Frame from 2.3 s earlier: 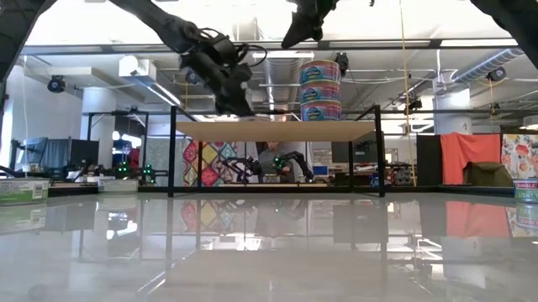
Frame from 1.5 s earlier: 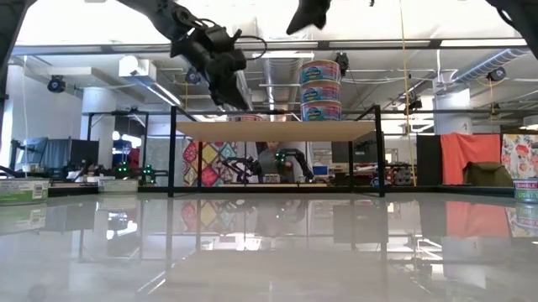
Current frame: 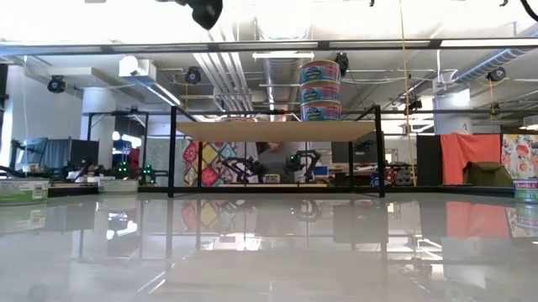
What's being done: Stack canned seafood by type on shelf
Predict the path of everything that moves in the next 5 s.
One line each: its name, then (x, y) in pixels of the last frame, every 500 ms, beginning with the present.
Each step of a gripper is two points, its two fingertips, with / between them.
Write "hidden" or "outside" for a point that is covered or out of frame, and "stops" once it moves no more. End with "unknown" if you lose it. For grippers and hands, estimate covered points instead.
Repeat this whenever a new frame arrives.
green Bumble Bee tuna can: (527, 191) (527, 191) (527, 191) (526, 192) (500, 193) (473, 195) (435, 194) (372, 193) (339, 193) (327, 193) (306, 193)
robot's left gripper: outside outside outside outside outside outside outside (180, 111)/(180, 110) (180, 167)/(180, 167) (148, 188)/(148, 188) (114, 208)/(114, 208)
robot's right gripper: outside (451, 90)/(450, 90) (536, 146)/(535, 146) outside (482, 172)/(482, 172) outside (528, 202)/(526, 202) (444, 189)/(444, 189) (360, 182)/(359, 181) (331, 164)/(331, 164) (349, 187)/(349, 187)

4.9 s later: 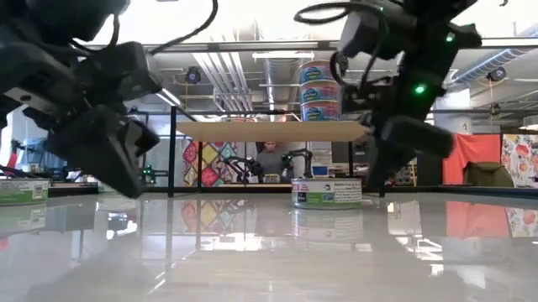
green Bumble Bee tuna can: (327, 193) (221, 195) (217, 195) (216, 195) (214, 195) (209, 195) stops
robot's left gripper: (135, 196)/(135, 196) (71, 215)/(71, 215) (116, 193)/(107, 195) (169, 197)/(143, 200) (157, 206)/(128, 207) (184, 202)/(159, 202) (155, 207)/(123, 199) (136, 212)/(106, 206) (144, 210)/(99, 209) (178, 179)/(138, 185) (186, 186)/(149, 197)
robot's right gripper: (371, 187)/(371, 187) (262, 197)/(262, 197) (295, 189)/(295, 189) (233, 196)/(240, 197) (267, 200)/(276, 189) (239, 187)/(254, 181) (261, 194)/(274, 182) (269, 192)/(290, 181) (264, 192)/(292, 183) (264, 192)/(290, 180) (261, 186)/(287, 171)

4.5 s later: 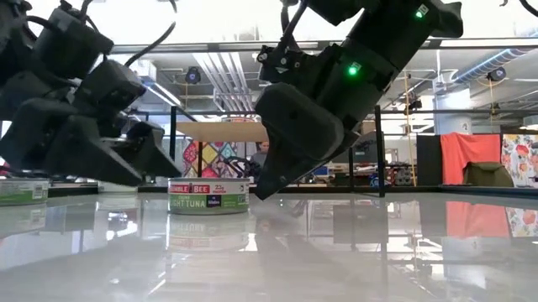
green Bumble Bee tuna can: (208, 195) (208, 195) (208, 196) (205, 196) (202, 195) (204, 194) (206, 192) (211, 154) (217, 107) (224, 73) (225, 107)
robot's left gripper: (178, 179)/(138, 185) (186, 186)/(149, 197) (207, 206)/(171, 216) (202, 206)/(162, 216) (203, 202)/(164, 216) (213, 200)/(176, 210) (221, 198)/(189, 201) (218, 134)/(187, 110) (222, 72)/(212, 59) (224, 80)/(225, 76) (221, 117)/(227, 117)
robot's right gripper: (264, 192)/(290, 180) (261, 186)/(287, 171) (249, 199)/(276, 186) (252, 196)/(277, 182) (248, 188)/(275, 175) (242, 188)/(270, 176) (244, 192)/(270, 178) (281, 140)/(304, 134) (292, 88)/(318, 95) (255, 49)/(279, 52) (217, 31)/(234, 28)

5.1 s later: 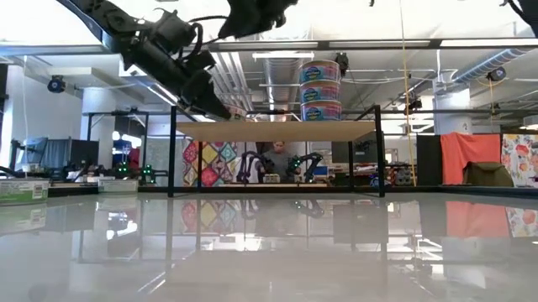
robot's right gripper: (219, 35)/(233, 35) (237, 70)/(238, 70) (234, 95)/(234, 95) (224, 99)/(224, 99) (227, 109)/(227, 109) (228, 111)/(228, 111) (228, 111)/(228, 112) (228, 112)/(228, 112) (228, 115)/(228, 115) stops

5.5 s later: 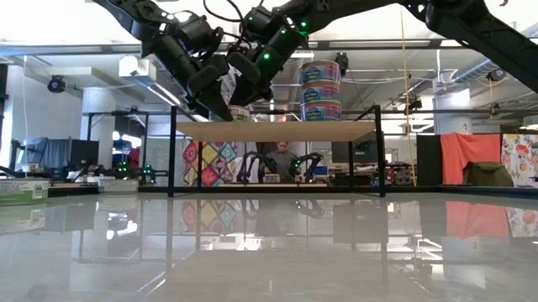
green Bumble Bee tuna can: (22, 191) (22, 191) (22, 191) (22, 191) (22, 191) (22, 191) (22, 191) (22, 191) (22, 191) (37, 192) (75, 193)
robot's left gripper: (224, 126)/(229, 122) (220, 126)/(225, 120) (219, 122)/(223, 118) (211, 111)/(215, 104) (206, 90)/(204, 79) (195, 76)/(184, 59) (171, 76)/(148, 48) (21, 101)/outside outside (5, 150)/(6, 155) (13, 173)/(13, 174)
robot's right gripper: (230, 117)/(230, 117) (231, 118)/(231, 118) (234, 120)/(234, 120) (233, 116)/(233, 116) (233, 114)/(233, 114) (233, 102)/(233, 102) (239, 19)/(239, 20) outside outside outside outside

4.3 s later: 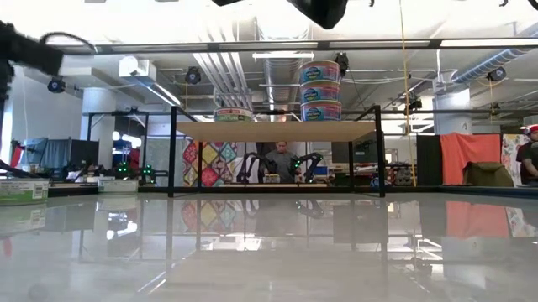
green Bumble Bee tuna can: (22, 191) (60, 192) (98, 193) (121, 195) (109, 198) (114, 197) (176, 196) (227, 195) (226, 196) stops
robot's left gripper: outside (11, 164)/(11, 165) (49, 181)/(49, 181) (140, 179)/(140, 179) (26, 113)/(26, 113) (39, 208)/(39, 208) (169, 182)/(169, 182) (161, 195)/(161, 195) (191, 206)/(191, 206) (209, 181)/(209, 181) (150, 183)/(149, 183)
robot's right gripper: outside outside (210, 6)/(210, 7) (270, 62)/(270, 62) (270, 114)/(270, 114) (233, 129)/(233, 129) (265, 169)/(265, 169) (315, 188)/(315, 187) (271, 190)/(271, 190) (278, 161)/(278, 161) (322, 196)/(321, 193)

